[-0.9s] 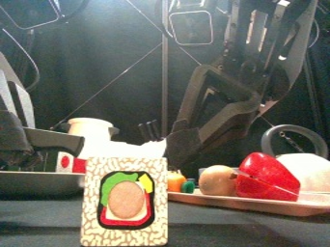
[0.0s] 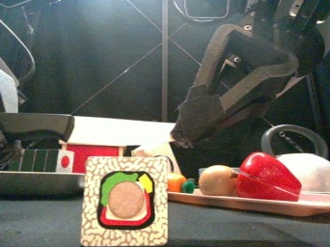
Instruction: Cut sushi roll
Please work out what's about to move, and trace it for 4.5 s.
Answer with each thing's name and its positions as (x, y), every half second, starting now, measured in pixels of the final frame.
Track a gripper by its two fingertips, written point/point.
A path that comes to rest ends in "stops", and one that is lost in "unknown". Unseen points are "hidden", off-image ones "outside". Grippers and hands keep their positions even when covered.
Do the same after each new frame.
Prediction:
toy knife with black handle and white blade: (85, 130) (81, 144) (80, 145) (81, 151) (82, 158) (82, 171) (82, 187) (82, 203) (80, 175) (87, 135)
wooden toy sushi roll: (125, 201) (125, 201) (125, 201) (127, 200) (129, 200) (131, 200) (133, 202) (136, 203) stops
robot's left gripper: outside outside outside outside outside outside outside outside outside (13, 130)/outside
robot's right gripper: (183, 131)/(183, 134) (184, 142)/(184, 144) (184, 147)/(185, 149) (185, 149)/(186, 150) (185, 158)/(186, 159) (190, 180)/(191, 181) (192, 187)/(193, 188) (201, 213)/(201, 214) (201, 201)/(202, 202) (195, 143)/(195, 145)

